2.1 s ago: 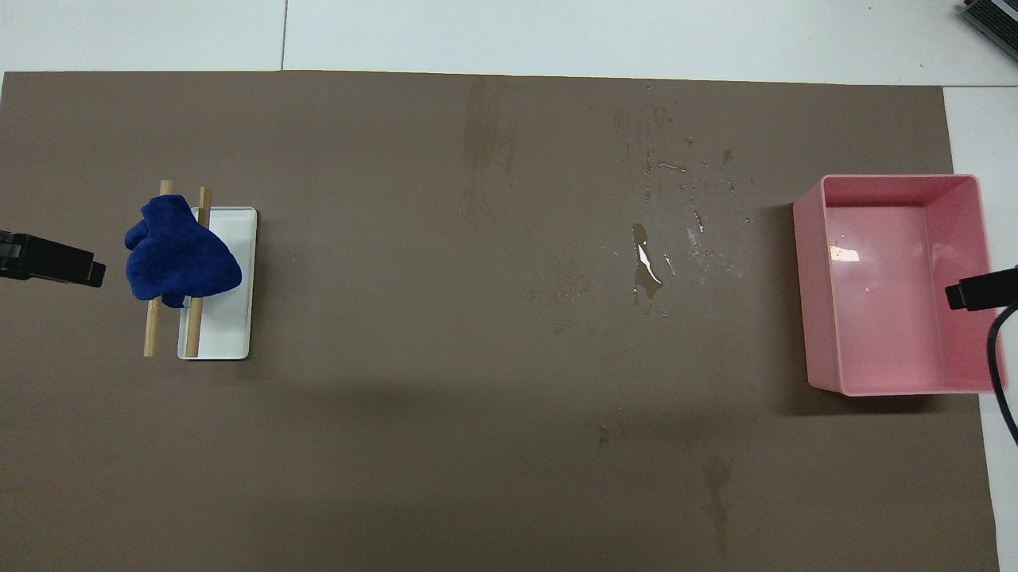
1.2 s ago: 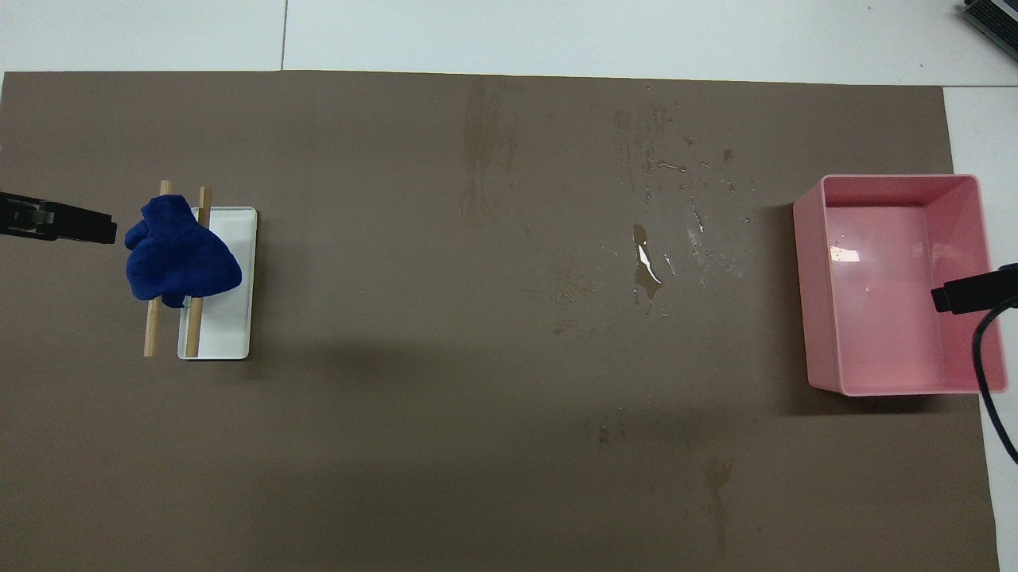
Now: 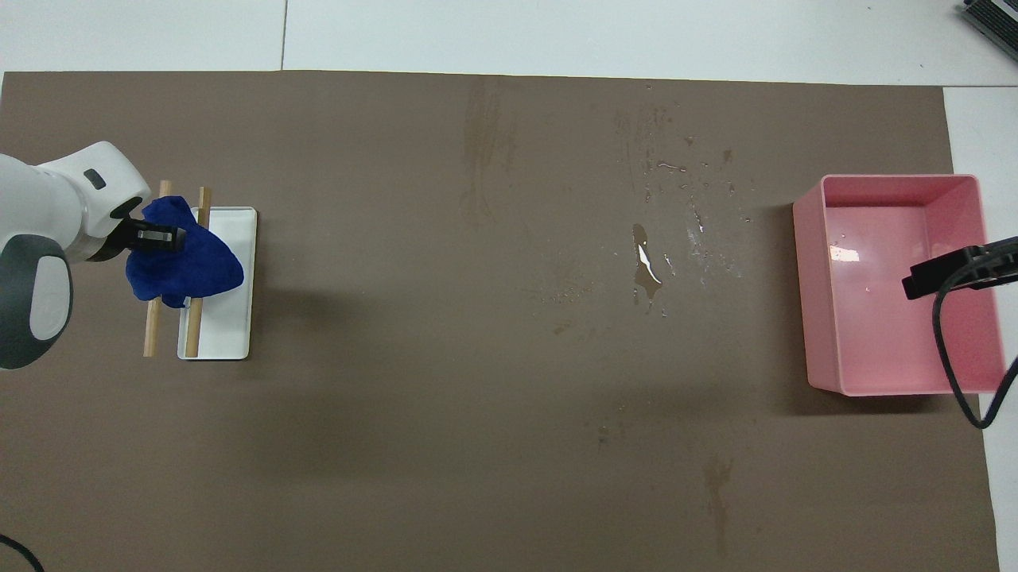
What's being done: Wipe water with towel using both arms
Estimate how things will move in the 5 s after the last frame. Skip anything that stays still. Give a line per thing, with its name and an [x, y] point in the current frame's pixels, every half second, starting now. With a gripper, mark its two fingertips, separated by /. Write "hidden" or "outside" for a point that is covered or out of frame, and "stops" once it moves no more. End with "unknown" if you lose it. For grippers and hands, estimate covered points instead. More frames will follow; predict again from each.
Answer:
blue towel: [181, 254] [192, 242] [270, 228] [412, 234] [523, 220] [610, 232] [632, 244] [635, 244] [649, 276] [666, 297] [656, 302]
robot's left gripper: [174, 240]/[127, 235] [157, 231]/[147, 233] [227, 192]/[222, 200] [390, 198]/[389, 210] [512, 186]/[515, 198] [580, 200]/[584, 213] [622, 217]/[626, 230] [618, 214]/[622, 226] [607, 204]/[621, 254] [435, 122]/[432, 206] [316, 186]/[256, 227]
robot's right gripper: [998, 275]/[911, 289] [987, 288]/[900, 298] [943, 300]/[861, 291] [839, 310]/[779, 258] [682, 286]/[662, 197] [642, 276]/[634, 190] [628, 265]/[622, 193] [620, 242]/[617, 219] [649, 286]/[636, 277] [675, 305]/[661, 307] [662, 305]/[651, 307]

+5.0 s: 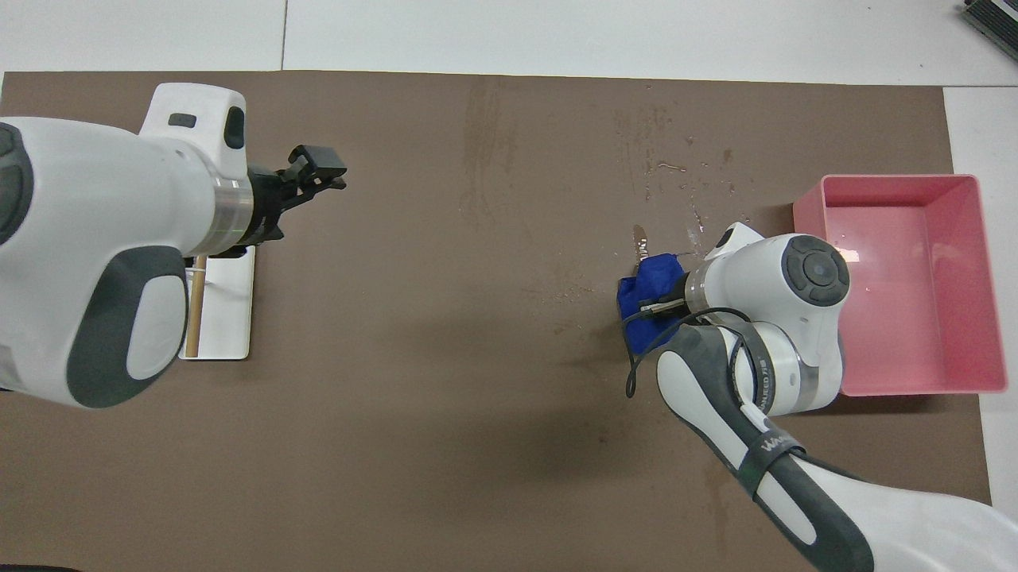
blue towel: [655, 302] [652, 270] [643, 234] [637, 210] [636, 203] [643, 193] [671, 167] [731, 181] [856, 220] [895, 244] [899, 260]
robot's left gripper: [303, 192]/[239, 229] [148, 249]/[61, 245] [103, 264]/[9, 261] [106, 256]/[14, 255] [109, 263]/[18, 262] [113, 268]/[22, 266] stops
robot's right gripper: [663, 303]/[652, 306] [655, 269]/[643, 272] [645, 231]/[634, 233] [641, 208]/[629, 210] [641, 206]/[630, 209] [651, 190]/[640, 193] [686, 166]/[675, 171] [734, 176]/[721, 182] [893, 223]/[878, 231] [909, 245]/[896, 254] [928, 253]/[917, 264]

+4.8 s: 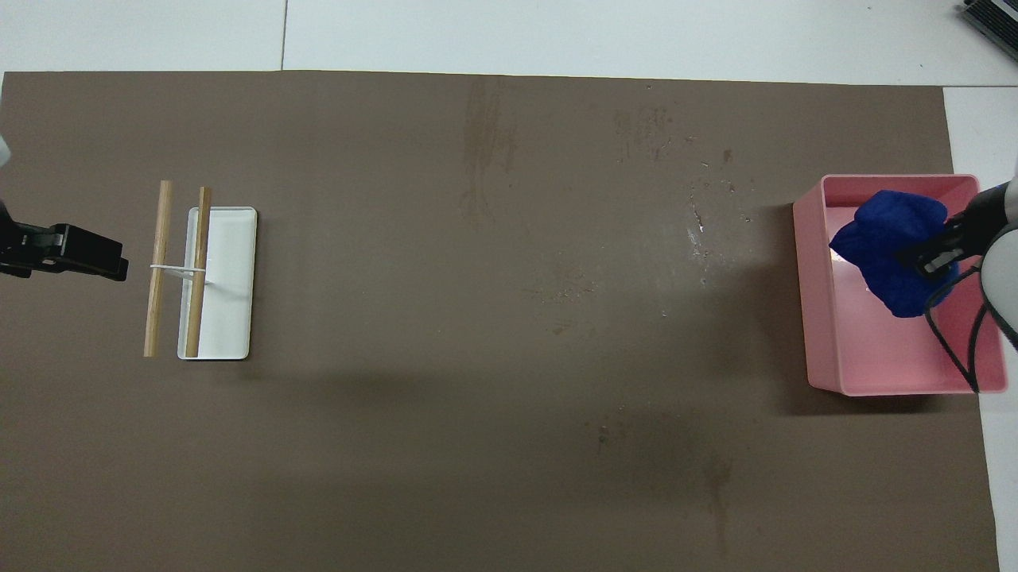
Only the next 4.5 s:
blue towel: [897, 251] [901, 271] [851, 304] stops
robot's right gripper: [926, 252]/[914, 262] [921, 267]/[910, 277] [945, 257]/[900, 299] [972, 255]/[913, 303] [932, 304]/[849, 324] [914, 291]/[829, 309] [905, 281]/[821, 296] [911, 281]/[828, 295] [947, 270]/[858, 285] [952, 270]/[862, 284]

